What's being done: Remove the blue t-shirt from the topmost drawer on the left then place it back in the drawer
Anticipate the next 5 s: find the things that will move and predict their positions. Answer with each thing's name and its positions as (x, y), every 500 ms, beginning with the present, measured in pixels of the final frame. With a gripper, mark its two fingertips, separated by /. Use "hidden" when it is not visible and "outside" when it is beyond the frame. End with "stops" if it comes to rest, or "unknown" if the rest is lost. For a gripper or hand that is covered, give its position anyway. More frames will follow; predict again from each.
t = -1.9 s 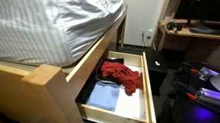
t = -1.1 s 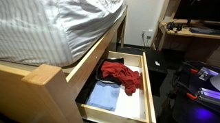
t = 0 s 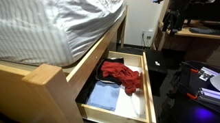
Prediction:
gripper: (163, 31)/(170, 35) (158, 35)/(164, 40) (146, 56)/(151, 67) (144, 58)/(149, 69) (132, 74)/(138, 86) (125, 80)/(130, 92) (121, 87)/(124, 99) (118, 93)/(120, 105) (117, 91)/(118, 103) (117, 91)/(118, 103) (109, 91)/(109, 102)

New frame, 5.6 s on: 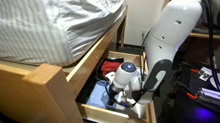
blue t-shirt: (104, 96) (103, 96) (103, 95) (102, 91) (104, 75) (113, 54) (124, 23) (132, 1) hidden hidden hidden
gripper: (109, 92)/(109, 103) (108, 94)/(108, 100) (108, 95)/(107, 98) (107, 80)/(106, 83) (105, 64)/(104, 66) (117, 36)/(116, 39) outside outside outside outside outside

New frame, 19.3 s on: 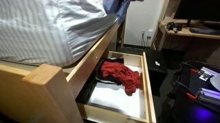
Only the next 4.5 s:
blue t-shirt: (120, 1) (120, 13) (121, 25) (125, 41) (136, 61) (132, 73) (130, 76) (129, 76) (123, 86) (116, 99)
gripper: outside outside outside (126, 16)/(124, 16) (138, 38)/(136, 38) (138, 52)/(137, 52) (135, 58)/(134, 57) (134, 59)/(132, 59) (128, 57)/(126, 57) (128, 56)/(124, 55)

